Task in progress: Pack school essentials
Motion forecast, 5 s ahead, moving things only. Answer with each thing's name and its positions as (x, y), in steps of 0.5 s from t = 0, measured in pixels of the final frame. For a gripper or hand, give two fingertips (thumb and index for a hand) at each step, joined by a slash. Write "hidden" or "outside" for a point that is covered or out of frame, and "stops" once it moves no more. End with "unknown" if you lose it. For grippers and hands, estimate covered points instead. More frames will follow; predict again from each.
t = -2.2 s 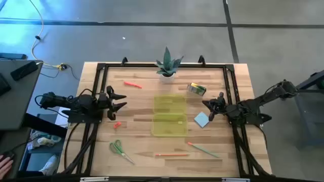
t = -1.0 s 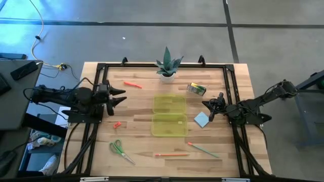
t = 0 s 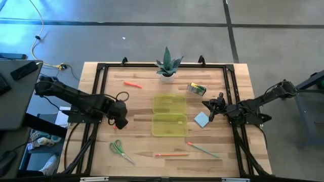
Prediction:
robot's left gripper: (118, 116)/(121, 120) (116, 121)/(119, 125) (115, 122)/(119, 126) (115, 123)/(119, 127) (117, 125)/(118, 126) (121, 122)/(122, 124) (140, 118)/(140, 119) (131, 117)/(132, 119) (123, 119)/(125, 123) (118, 111)/(121, 115) (124, 113)/(127, 117)

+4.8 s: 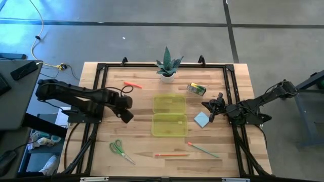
robot's left gripper: (124, 113)/(127, 116) (123, 114)/(126, 119) (122, 117)/(126, 121) (124, 117)/(126, 120) (125, 119)/(126, 120) (132, 118)/(134, 120) (144, 111)/(145, 113) (158, 117)/(159, 119) (159, 120)/(159, 122) (159, 117)/(160, 122) (156, 112)/(156, 117)

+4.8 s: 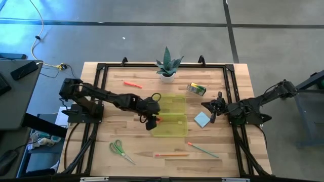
human hand: outside outside outside outside (45, 143)/(51, 141) (50, 137)/(59, 139) (50, 147)/(55, 150) outside outside outside outside
robot's left gripper: (158, 115)/(159, 120) (150, 110)/(151, 115) (145, 113)/(146, 117) (145, 112)/(147, 116) (146, 112)/(147, 116) (146, 112)/(148, 116) (146, 112)/(148, 116) (146, 112)/(148, 116) (146, 112)/(147, 117) (146, 112)/(147, 117) (141, 114)/(142, 118)
robot's right gripper: (201, 104)/(201, 104) (200, 108)/(200, 108) (196, 120)/(196, 120) (195, 135)/(196, 133) (192, 145)/(193, 140) (189, 145)/(191, 141) (190, 146)/(191, 142) (192, 143)/(192, 143) (192, 146)/(192, 146) (176, 144)/(176, 144) (159, 133)/(159, 133)

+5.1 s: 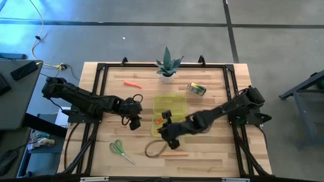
robot's left gripper: (140, 114)/(141, 118) (136, 113)/(138, 118) (136, 113)/(138, 118) (135, 112)/(137, 117) (131, 120)/(131, 126) (122, 132)/(121, 138) (121, 135)/(119, 141) stops
robot's right gripper: (158, 131)/(158, 131) (159, 130)/(159, 129) (161, 129)/(160, 126) (164, 122)/(163, 117) (169, 108)/(169, 102) (171, 106)/(171, 101) stops

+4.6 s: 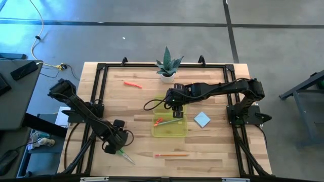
green-handled scissors: (121, 151) (121, 151) (122, 151) (128, 144) (141, 131) (156, 116) (163, 119) (166, 122) (167, 123) (167, 125) (167, 126)
robot's left gripper: (121, 136)/(119, 142) (121, 138)/(119, 142) (120, 140)/(120, 141) (126, 138)/(126, 138) (135, 125)/(135, 125) (151, 111)/(151, 112) (156, 116)/(157, 116) (158, 120)/(158, 120) stops
robot's right gripper: (172, 106)/(172, 100) (172, 105)/(173, 99) (178, 99)/(179, 93) (185, 95)/(186, 89) (186, 95)/(187, 89) (186, 95)/(187, 89) (187, 93)/(188, 87) (188, 93)/(189, 87) (188, 93)/(190, 87) (189, 94)/(191, 88) (190, 95)/(192, 89)

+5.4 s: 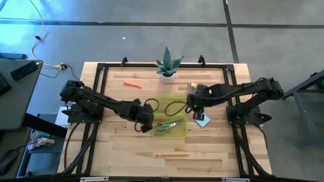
robot's left gripper: (147, 114)/(148, 116) (134, 112)/(135, 113) (126, 113)/(128, 115) (128, 108)/(129, 110) (136, 105)/(137, 106) stops
robot's right gripper: (193, 107)/(194, 101) (185, 121)/(186, 115) (177, 129)/(177, 123) (169, 135)/(168, 129) (162, 140)/(161, 134) (155, 153)/(154, 146) (156, 158)/(155, 152) (158, 158)/(158, 153) (159, 156)/(159, 153) (160, 156)/(160, 155) (157, 151)/(157, 150)

